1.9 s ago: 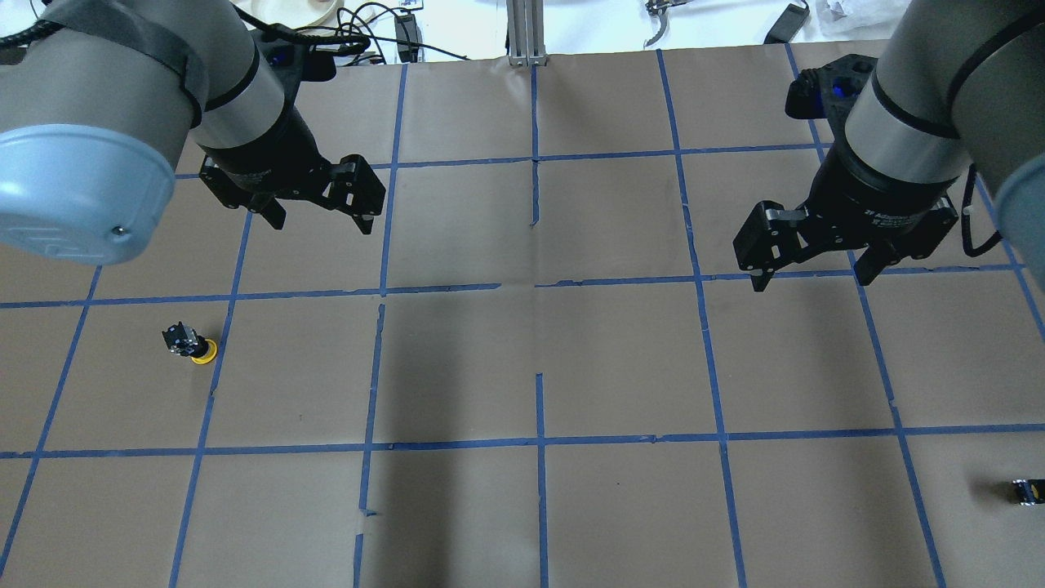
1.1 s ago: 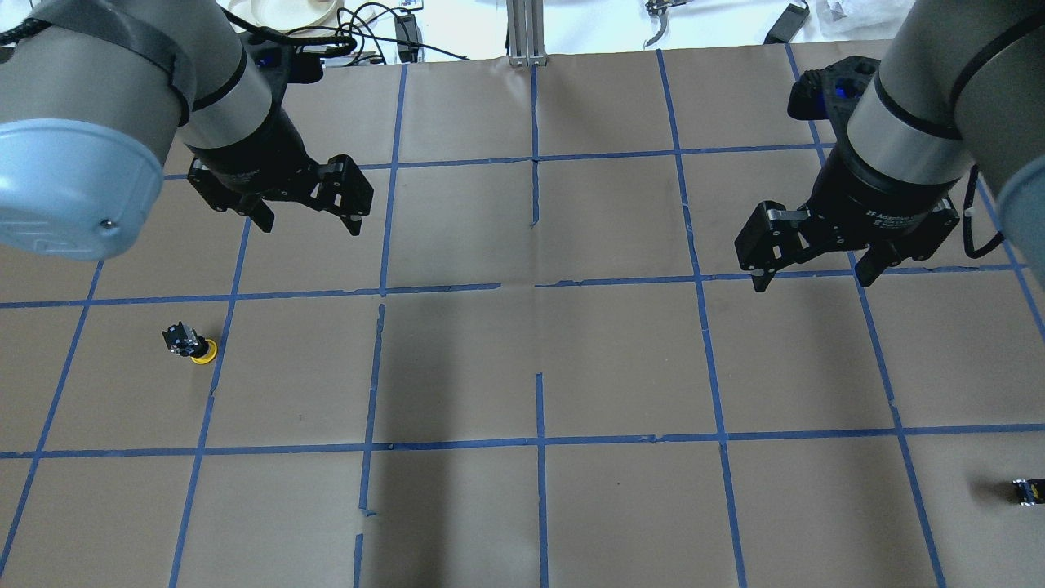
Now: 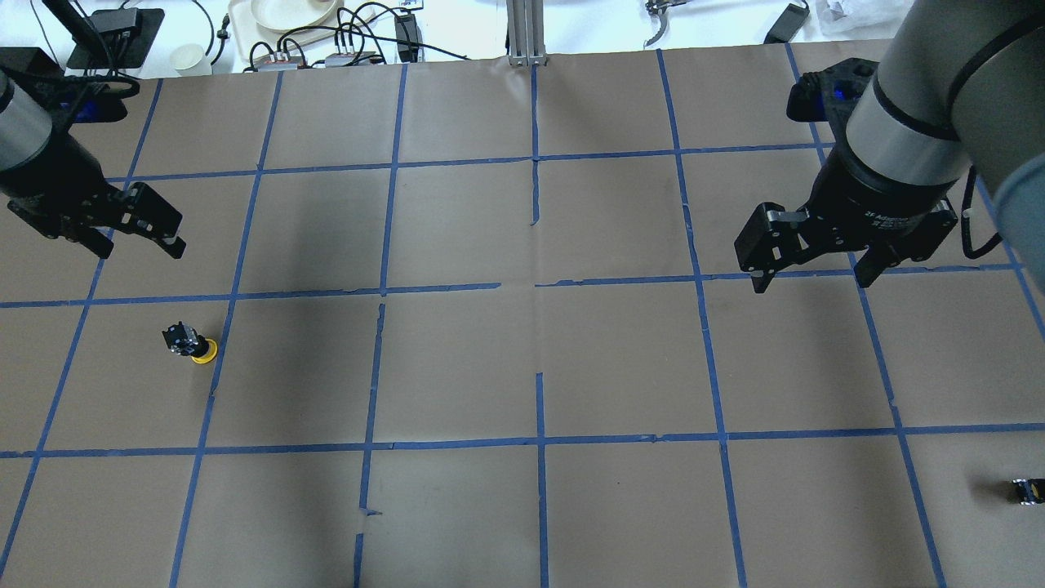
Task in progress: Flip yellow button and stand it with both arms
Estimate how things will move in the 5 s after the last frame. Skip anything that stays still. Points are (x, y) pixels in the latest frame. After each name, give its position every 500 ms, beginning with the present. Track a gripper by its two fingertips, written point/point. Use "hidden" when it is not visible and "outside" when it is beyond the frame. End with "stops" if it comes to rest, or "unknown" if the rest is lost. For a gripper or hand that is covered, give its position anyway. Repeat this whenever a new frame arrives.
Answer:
yellow push button: (191, 345) (191, 345) (191, 345) (191, 345) (190, 347) (195, 343) (295, 323) (418, 286) (483, 253) (546, 231) (591, 222)
robot's left gripper: (109, 257)/(175, 257) (127, 308)/(184, 306) (147, 332)/(203, 330) (153, 338)/(202, 334) (168, 342)/(196, 340) (169, 334)/(189, 333) (273, 316)/(289, 311) (406, 284)/(415, 274) (498, 242)/(502, 225) (566, 232)/(569, 212) (578, 230)/(581, 208)
robot's right gripper: (759, 285)/(855, 280) (759, 283)/(854, 279) (760, 275)/(856, 272) (766, 268)/(862, 266) (773, 265)/(869, 264) (784, 268)/(880, 269) (728, 239)/(814, 274) (661, 194)/(717, 268) (635, 200)/(675, 281) (620, 199)/(651, 283) (639, 155)/(660, 244)

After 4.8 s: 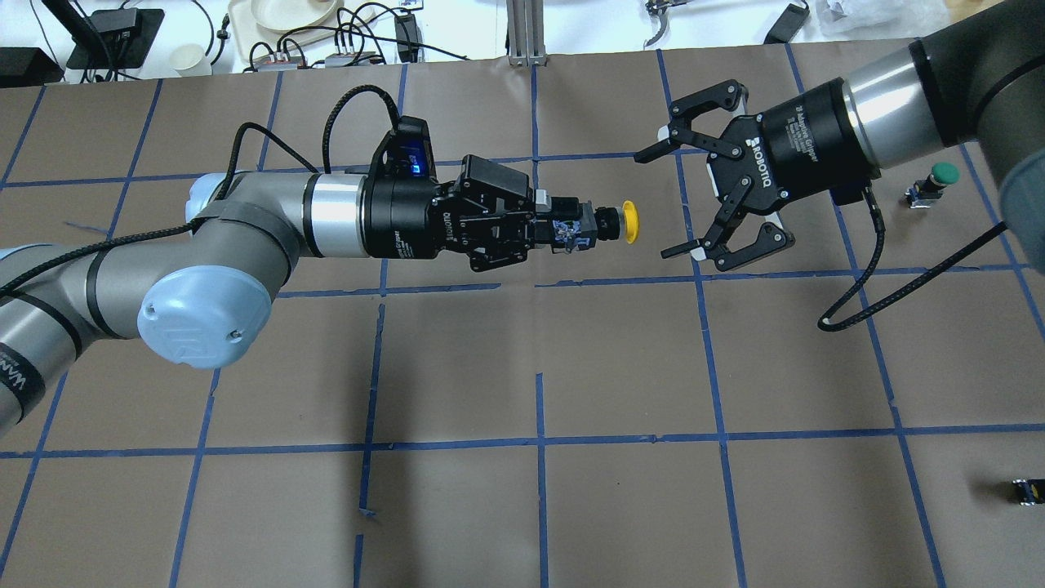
yellow push button: (591, 224) (592, 219) (593, 214) (593, 220) (593, 225) (593, 229) (592, 227) (604, 226) (635, 232) (666, 238) (795, 262)
robot's left gripper: (576, 232)/(579, 211) (579, 225)/(581, 204) (579, 223)/(581, 201) (578, 222)/(580, 200) (578, 235)/(580, 213) (579, 238)/(580, 216) (579, 238)/(581, 216) (579, 239)/(581, 217) (567, 254)/(570, 197) (552, 239)/(563, 173) (526, 238)/(559, 181)
robot's right gripper: (635, 166)/(660, 253) (633, 163)/(651, 252) (625, 158)/(640, 248) (623, 160)/(638, 248) (617, 165)/(632, 250) (611, 173)/(628, 258) (608, 181)/(622, 253) (605, 197)/(613, 237) (610, 190)/(618, 230) (666, 203)/(681, 240) (801, 237)/(834, 256)

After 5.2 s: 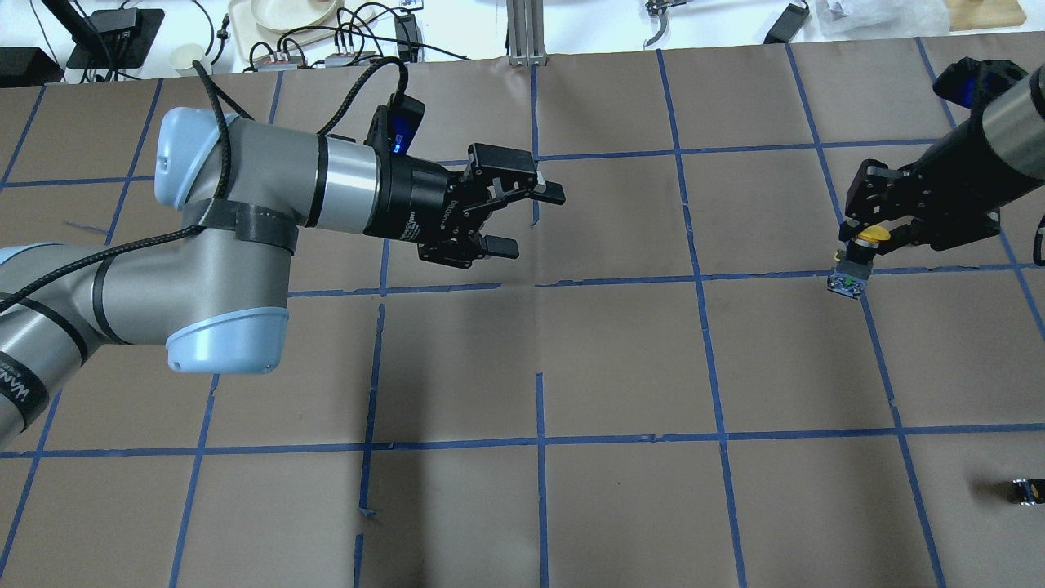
yellow push button: (856, 261) (928, 284) (976, 297) (977, 297) (972, 301) (974, 303) (976, 307) (980, 315) stops
robot's left gripper: (518, 249)/(561, 200) (462, 264)/(527, 238) (340, 242)/(420, 236) (264, 254)/(350, 245) (258, 237)/(344, 227) (255, 231)/(341, 221) stops
robot's right gripper: (846, 234)/(879, 247) (921, 264)/(953, 266) (979, 280)/(1007, 280) (979, 280)/(1005, 279) (972, 288)/(998, 285) (972, 291)/(998, 288) (972, 295)/(1001, 292) (974, 296)/(1023, 291) (995, 285)/outside (969, 254)/(1043, 256) (886, 206)/(977, 216)

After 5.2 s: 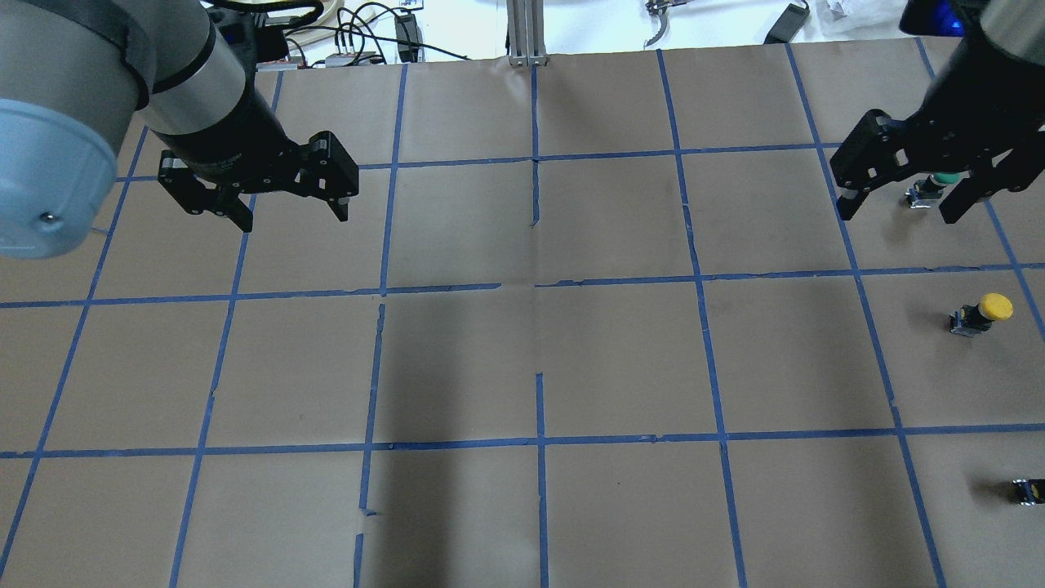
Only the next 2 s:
robot's right gripper: (846, 212)/(943, 216) (779, 238)/(879, 240) (756, 261)/(852, 267) stops

